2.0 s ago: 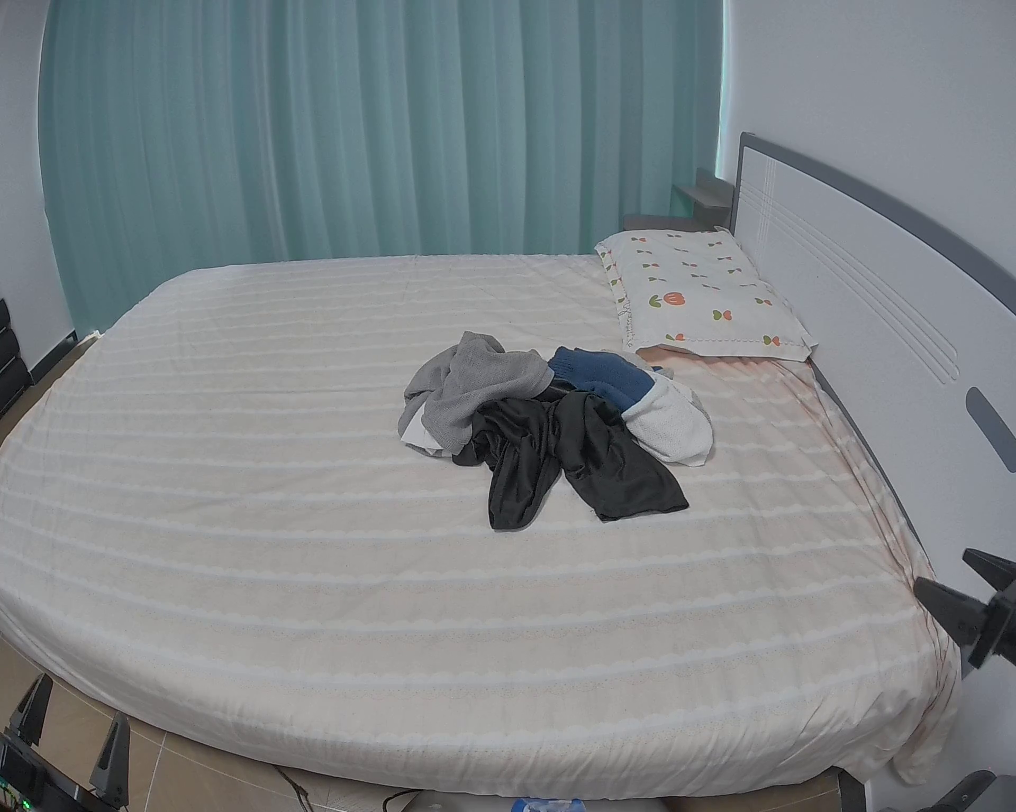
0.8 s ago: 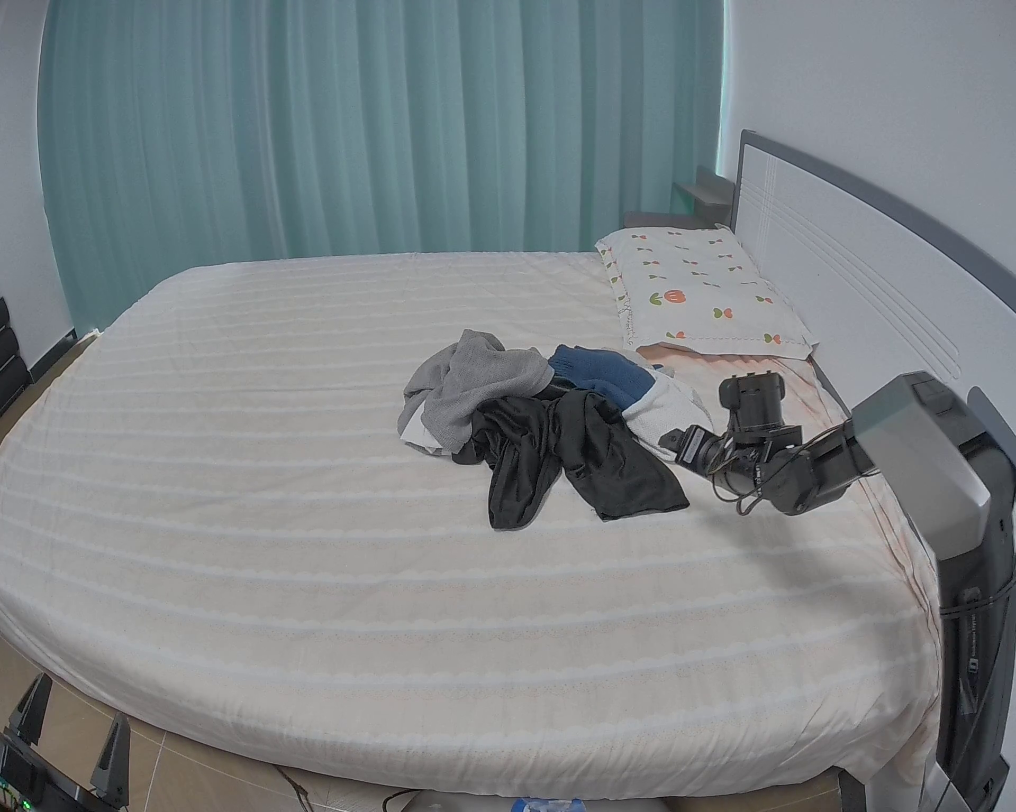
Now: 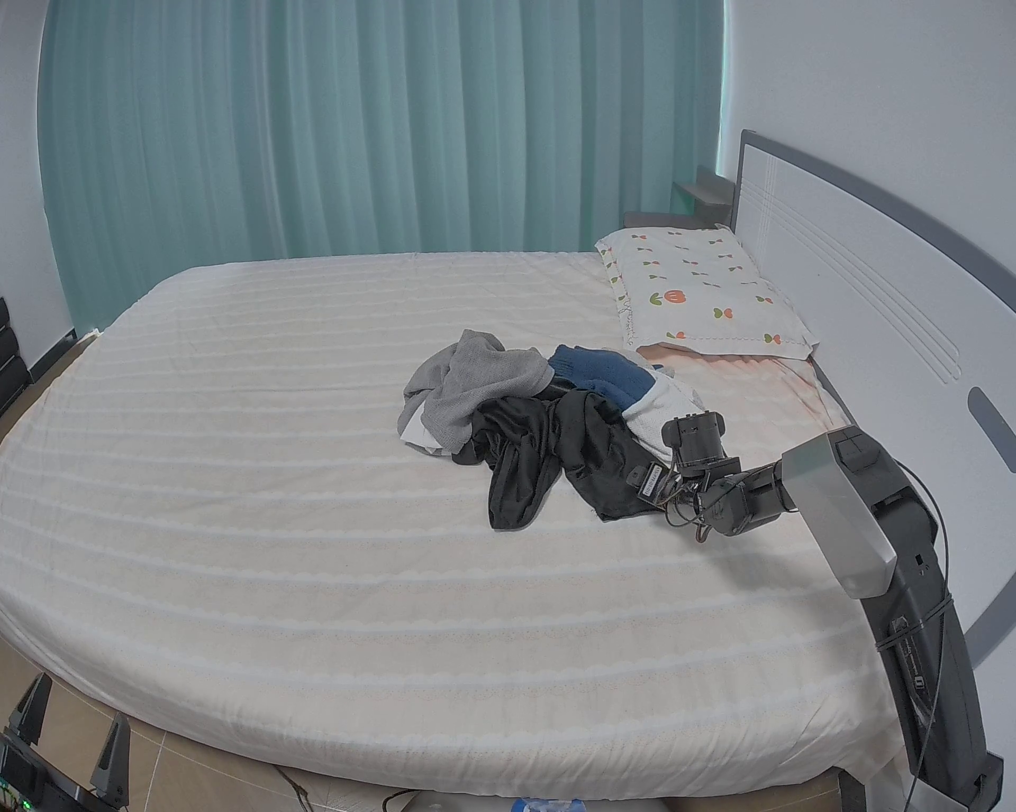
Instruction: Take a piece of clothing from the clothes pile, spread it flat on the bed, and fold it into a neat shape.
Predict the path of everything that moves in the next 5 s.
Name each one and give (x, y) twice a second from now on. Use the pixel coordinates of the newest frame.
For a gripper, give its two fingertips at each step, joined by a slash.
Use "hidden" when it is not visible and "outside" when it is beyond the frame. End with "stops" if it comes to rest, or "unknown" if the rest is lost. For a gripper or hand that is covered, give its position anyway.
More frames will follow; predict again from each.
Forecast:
black T-shirt: (571, 454) (571, 454) (571, 454) (571, 452) (573, 457) (577, 475) (594, 505) (611, 514) (616, 515) (624, 516) (630, 518)
robot's left gripper: (50, 677)/(123, 717) (51, 678)/(123, 717) (51, 678)/(123, 717) (51, 678)/(123, 717) (51, 678)/(122, 716) (33, 662)/(102, 700) (37, 552)/(107, 602) (232, 536)/(314, 577) (409, 569)/(492, 596) (469, 549)/(546, 566) (473, 546)/(545, 552)
robot's right gripper: (637, 472)/(689, 499) (645, 472)/(696, 498) (614, 480)/(666, 504) (653, 477)/(657, 479) (656, 503)/(659, 505) (676, 519)/(679, 522) (693, 470)/(697, 473) (676, 443)/(680, 445) (674, 438)/(678, 440) (700, 423)/(703, 426) (722, 396)/(724, 399)

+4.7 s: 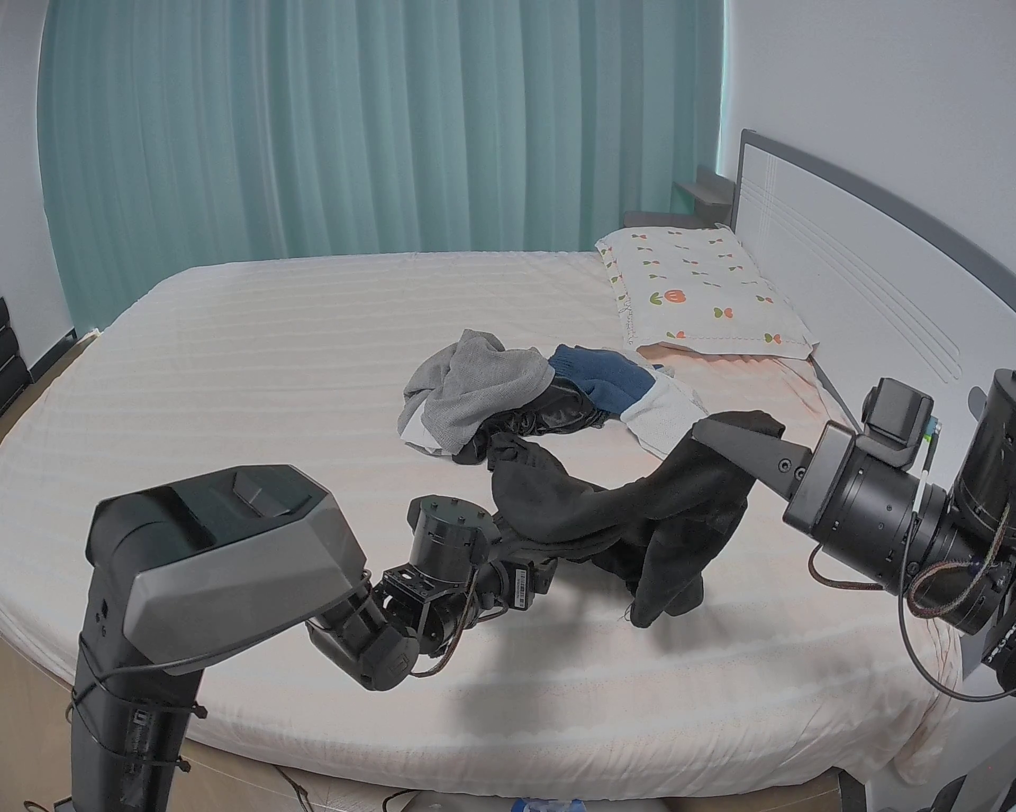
black T-shirt: (627, 517) (632, 519) (620, 529) (597, 542) (575, 493) (567, 550) (560, 549) (560, 534) (564, 533) (583, 535) (605, 528)
robot's left gripper: (473, 548)/(549, 558) (476, 551)/(547, 554) (495, 554)/(499, 553) (445, 522)/(450, 521) (366, 462)/(371, 459) (373, 500)/(377, 497) (373, 533)/(377, 530) (373, 514)/(377, 510) (365, 505)/(369, 501) (362, 501)/(366, 497) (356, 490)/(360, 486)
robot's right gripper: (710, 411)/(713, 415) (728, 396)/(730, 400) (722, 414)/(725, 417) (689, 382)/(692, 385) (708, 316)/(711, 319) (698, 419)/(701, 422) (696, 434)/(700, 437) (693, 441)/(696, 444) (690, 441)/(694, 444) (698, 419)/(701, 422) (692, 399)/(695, 403)

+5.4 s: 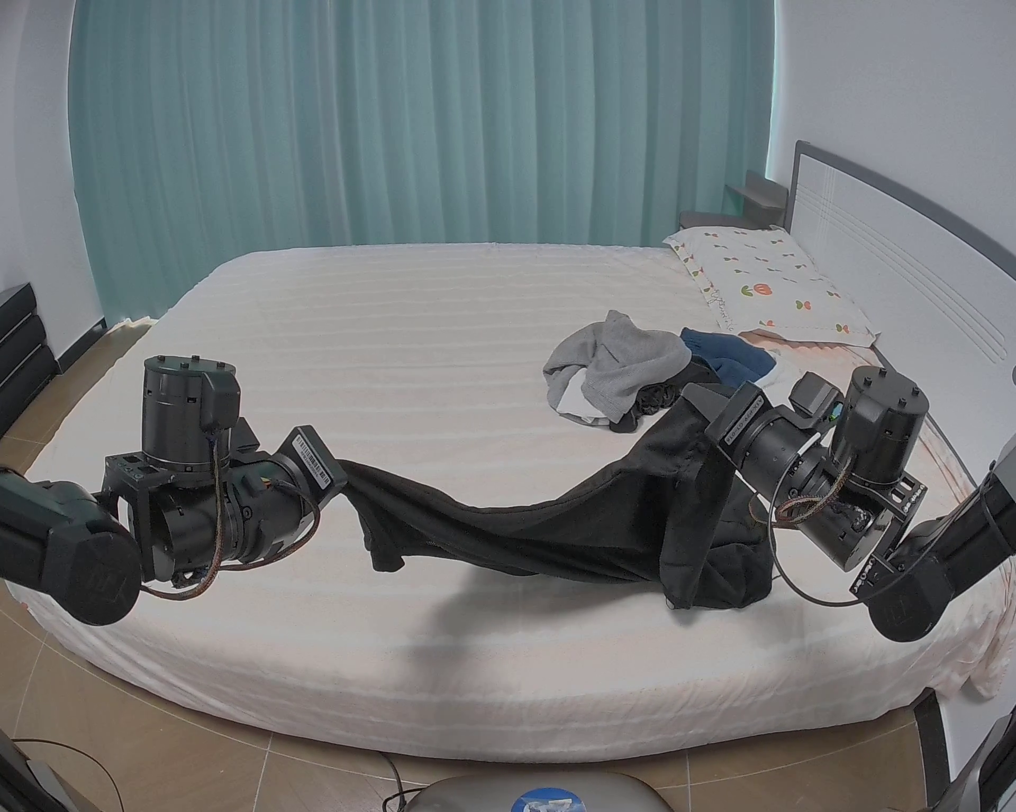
black T-shirt: (613, 522) (618, 522) (621, 524) (624, 528) (627, 530) (625, 515) (602, 458) (582, 432) (573, 446) (566, 492) (560, 545)
robot's left gripper: (348, 480)/(352, 477) (348, 482)/(352, 479) (347, 481)/(350, 478) (347, 483)/(351, 479) (353, 493)/(356, 489) (368, 499)/(372, 495) (326, 442)/(330, 438) (321, 303)/(325, 298) (370, 335)/(374, 330) (406, 377)/(408, 373) (417, 433)/(425, 423)
robot's right gripper: (693, 382)/(696, 386) (692, 382)/(695, 386) (693, 375)/(696, 379) (693, 377)/(696, 381) (701, 351)/(704, 354) (738, 352)/(741, 355) (850, 242)/(852, 248) (861, 112)/(864, 117) (791, 175)/(794, 179) (747, 266)/(750, 270) (714, 359)/(723, 368)

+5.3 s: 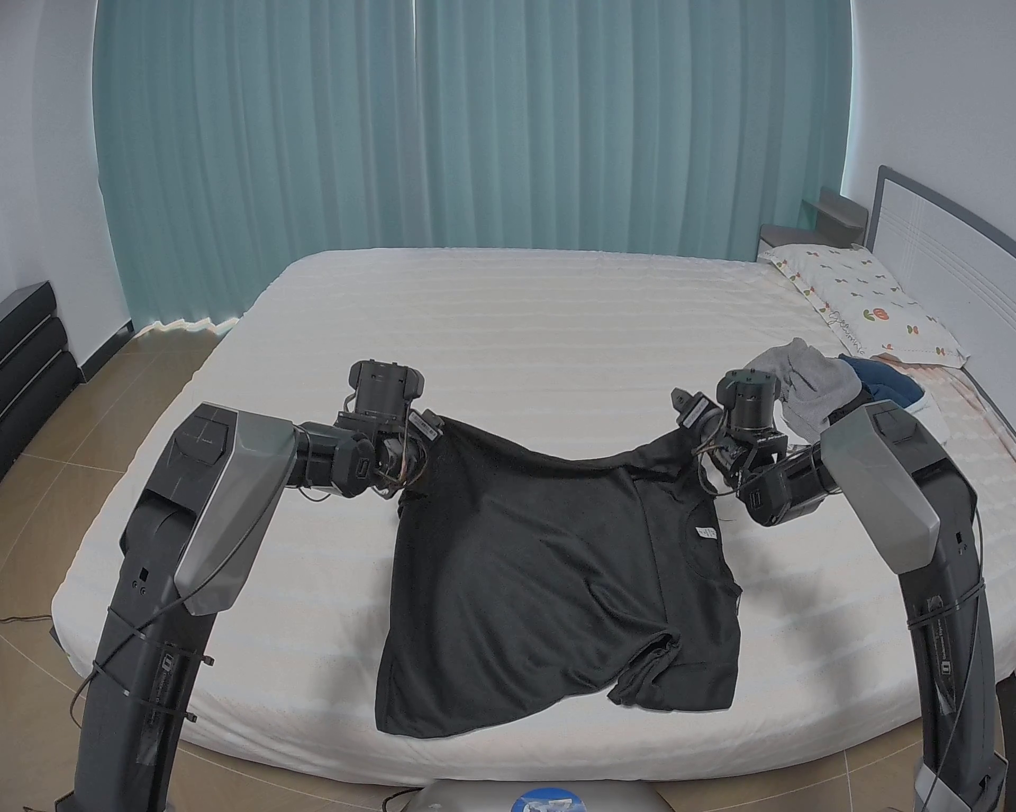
black T-shirt: (556, 577) (554, 578) (553, 580) (552, 579) (551, 571) (553, 550) (554, 541) (554, 541) (556, 536) (557, 528) (556, 525)
robot's left gripper: (395, 485)/(438, 436) (350, 537)/(397, 490) (330, 568)/(377, 515) (332, 605)/(377, 545) (342, 649)/(391, 593) (347, 661)/(409, 620) (364, 678)/(434, 649) (393, 666)/(409, 660) (361, 637)/(365, 635) (306, 578)/(309, 575) (291, 559)/(294, 556)
robot's right gripper: (679, 397)/(725, 433) (714, 455)/(758, 490) (738, 462)/(776, 505) (742, 541)/(779, 583) (725, 590)/(765, 627) (721, 596)/(761, 632) (718, 591)/(758, 627) (715, 588)/(755, 623) (706, 594)/(749, 627) (704, 567)/(748, 602) (717, 541)/(720, 543)

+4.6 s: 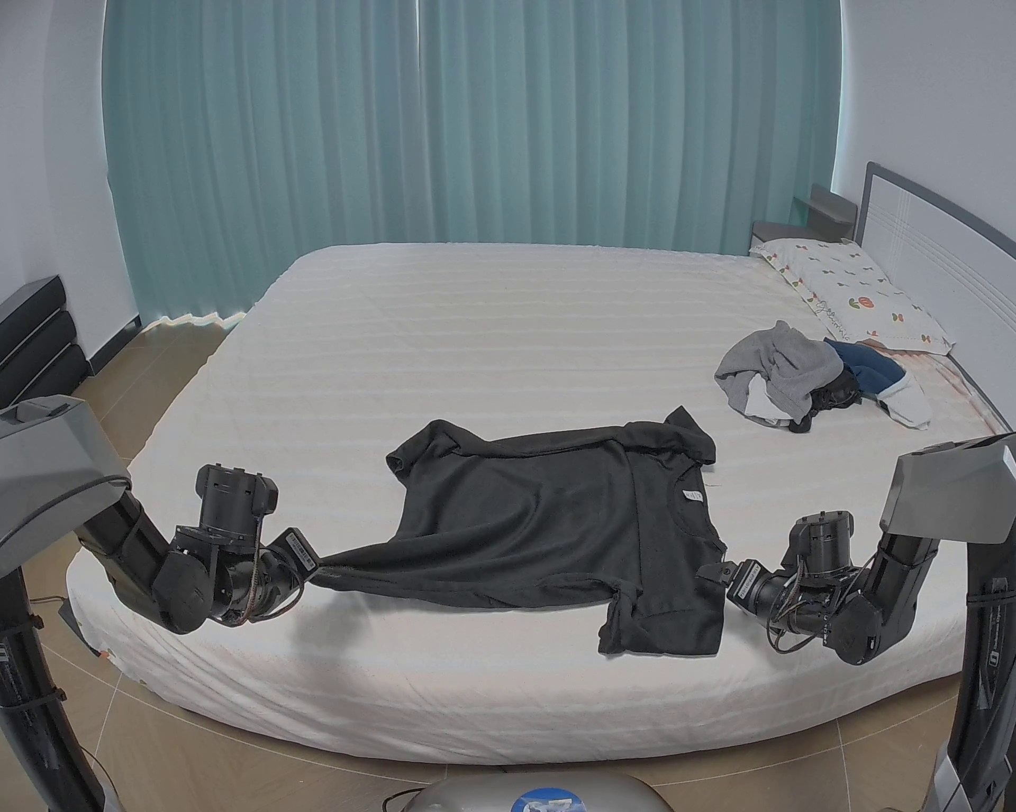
black T-shirt: (556, 527) (556, 525) (556, 525) (554, 525) (553, 525) (550, 520) (549, 517) (549, 517) (552, 525) (557, 538) (560, 553)
robot's left gripper: (302, 572)/(305, 569) (289, 552)/(292, 549) (289, 550)/(292, 547) (295, 561)/(297, 558) (291, 559)/(293, 556) (282, 545)/(284, 542) (284, 556)/(286, 553) (284, 559)/(286, 556) (284, 560)/(286, 557) (282, 576)/(285, 573) (285, 630)/(289, 628)
robot's right gripper: (702, 562)/(745, 597) (718, 527)/(720, 529) (709, 503)/(734, 525) (699, 538)/(741, 567) (706, 520)/(709, 522) (706, 478)/(714, 485) (701, 494)/(739, 526) (674, 553)/(717, 579) (671, 569)/(690, 579) (736, 594)/(738, 595) (785, 655)/(787, 655)

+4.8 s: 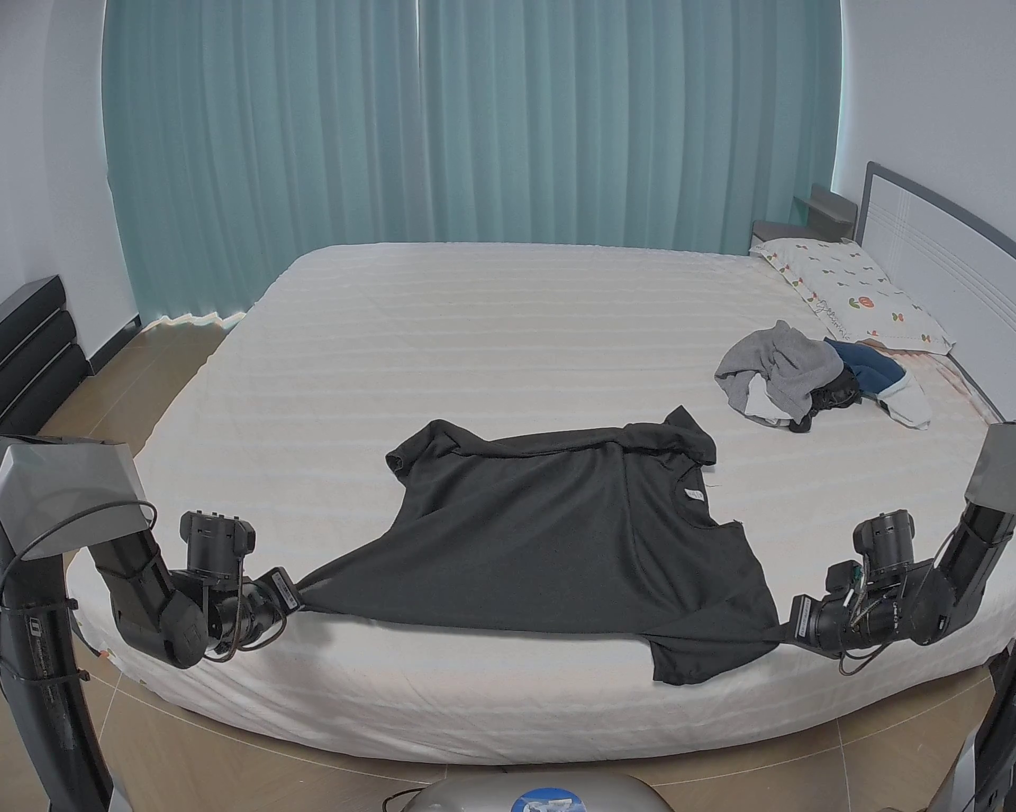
black T-shirt: (560, 546) (560, 565) (559, 566) (557, 568) (557, 568) (558, 578) (559, 586) (559, 593) (559, 600) (559, 614) (560, 632)
robot's left gripper: (283, 606)/(287, 605) (293, 657)/(296, 657) (305, 675)/(309, 675) (276, 675)/(343, 665) (258, 625)/(320, 604) (262, 611)/(319, 577) (268, 605)/(323, 570) (272, 604)/(326, 567) (274, 602)/(326, 563) (281, 582)/(328, 535) (318, 537)/(363, 490)
robot's right gripper: (771, 635)/(773, 636) (789, 652)/(792, 653) (777, 652)/(788, 655) (754, 620)/(796, 645) (756, 570)/(786, 616) stops

